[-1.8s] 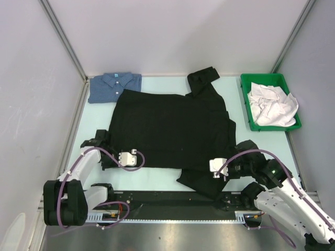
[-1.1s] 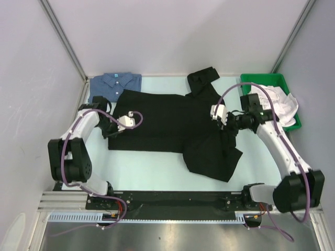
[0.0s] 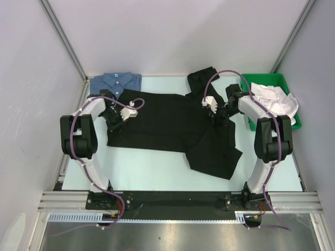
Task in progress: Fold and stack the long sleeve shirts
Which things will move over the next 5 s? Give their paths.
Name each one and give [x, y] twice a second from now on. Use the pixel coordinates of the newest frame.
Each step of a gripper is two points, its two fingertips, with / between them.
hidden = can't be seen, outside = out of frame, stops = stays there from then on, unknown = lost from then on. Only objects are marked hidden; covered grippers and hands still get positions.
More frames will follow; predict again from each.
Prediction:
black long sleeve shirt: [182, 125] [182, 125] [182, 125] [182, 125] [179, 123] [176, 120] [176, 120] [175, 120] [176, 119] stops
robot's left gripper: [119, 132]/[119, 133] [127, 117]/[132, 127] [133, 125]/[138, 136] [131, 129]/[136, 140] [132, 125]/[137, 137] [133, 116]/[139, 129] [135, 116]/[142, 127] [132, 108]/[140, 119] [118, 91]/[131, 105] [121, 91]/[134, 102] [121, 93]/[135, 102]
robot's right gripper: [213, 127]/[213, 126] [230, 131]/[236, 118] [221, 187]/[216, 173] [216, 173]/[216, 172] [211, 171]/[211, 171] [200, 119]/[201, 115] [205, 129]/[207, 116] [191, 137]/[181, 124] [183, 113]/[183, 113] [196, 66]/[196, 66] [187, 62]/[187, 62]

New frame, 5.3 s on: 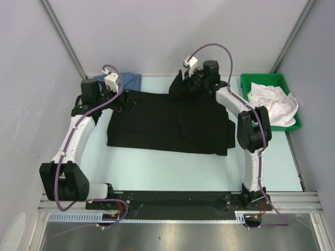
robot's left gripper: [122, 99]/[136, 104] [117, 113]/[130, 111] [119, 124]/[129, 119] [134, 126]/[141, 124] [138, 136]/[145, 133] [138, 138]/[145, 135] [133, 137]/[140, 134] [126, 141]/[133, 139] [134, 137]/[142, 135] [140, 138]/[146, 136] [140, 134]/[140, 134]
robot's right gripper: [181, 83]/[181, 83] [160, 107]/[160, 107] [147, 127]/[152, 117] [202, 113]/[211, 107] [215, 135]/[222, 133] [219, 148]/[225, 146] [221, 154]/[226, 153] [228, 151]/[228, 151] [227, 152]/[231, 151] [228, 150]/[229, 150] [229, 150]/[229, 150]

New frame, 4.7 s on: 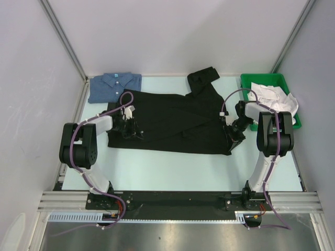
black long sleeve shirt: [175, 120] [175, 120] [175, 120] [175, 120] [175, 120] [176, 121] [178, 126] [180, 136] stops
robot's left gripper: [142, 138]/[143, 138] [134, 131]/[134, 131] [122, 132]/[122, 132] [108, 130]/[117, 131] [106, 139]/[114, 140] [112, 143]/[114, 144] [114, 154]/[114, 154] [107, 162]/[114, 165] [117, 102]/[123, 109] [131, 99]/[135, 105] [130, 100]/[133, 106]
robot's right gripper: [229, 150]/[229, 150] [229, 150]/[229, 150] [229, 150]/[229, 150] [229, 150]/[229, 150] [231, 145]/[237, 146] [230, 147]/[231, 147] [236, 153]/[236, 153] [242, 163]/[249, 161] [228, 105]/[235, 103] [218, 99]/[225, 98] [209, 96]/[214, 96]

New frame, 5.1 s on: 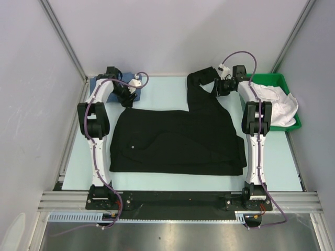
black long sleeve shirt: [180, 137] [180, 137] [180, 137] [180, 137] [180, 137] [180, 136] [181, 137] [181, 140] [182, 144] stops
robot's left gripper: [130, 101]/[132, 107] [130, 103]/[132, 110] [128, 104]/[130, 110] [129, 106]/[129, 109] [129, 108]/[129, 111] [129, 110]/[129, 110] [127, 106]/[127, 106] [123, 118]/[123, 118] [123, 129]/[123, 129] [121, 124]/[121, 124] [120, 130]/[120, 138]
robot's right gripper: [210, 96]/[214, 96] [211, 96]/[214, 96] [211, 96]/[213, 96] [209, 97]/[209, 97] [210, 96]/[210, 96] [213, 92]/[213, 92] [218, 95]/[218, 95] [222, 109]/[222, 109] [223, 128]/[223, 128] [227, 123]/[227, 123] [223, 137]/[228, 135]

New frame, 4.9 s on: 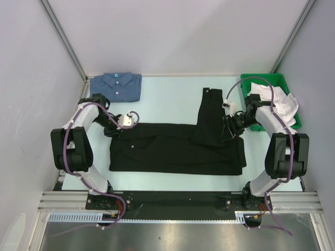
black long sleeve shirt: [182, 145] [182, 145] [182, 145] [181, 145] [181, 145] [180, 146] [178, 148] [178, 149] [178, 150] [180, 155] [181, 159]
robot's left gripper: [120, 132]/[119, 137] [130, 121]/[132, 130] [128, 125]/[133, 136] [127, 95]/[134, 109] [132, 77]/[142, 90] [171, 100]/[173, 119] [187, 119]/[187, 139] [192, 145]/[192, 145] [190, 171]/[190, 171] [180, 194]/[180, 194] [185, 185]/[177, 198]
robot's right gripper: [221, 139]/[224, 138] [222, 117]/[230, 116] [218, 98]/[227, 98] [214, 95]/[216, 95] [211, 91]/[211, 91] [202, 107]/[202, 107] [197, 129]/[197, 129] [197, 140]/[197, 139] [214, 137]/[228, 120] [216, 134]/[223, 129] [210, 142]/[215, 140]

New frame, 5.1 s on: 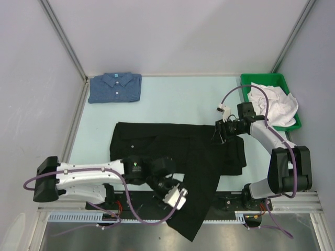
black long sleeve shirt: [181, 159] [181, 159] [181, 159] [180, 157] [179, 153] [177, 149] stops
robot's left gripper: [178, 194]/[169, 206] [182, 215]/[169, 224] [190, 226]/[175, 232] [183, 225]/[183, 225] [202, 169]/[202, 169] [164, 133]/[164, 133] [138, 137]/[144, 135] [142, 127]/[148, 130] [142, 138]/[148, 141] [145, 140]/[147, 140] [145, 133]/[145, 133]
robot's right gripper: [211, 142]/[215, 140] [216, 142]/[220, 140] [220, 144]/[225, 142] [221, 145]/[225, 143] [219, 137]/[223, 136] [213, 135]/[217, 134] [213, 136]/[216, 135] [210, 143]/[214, 141] stops

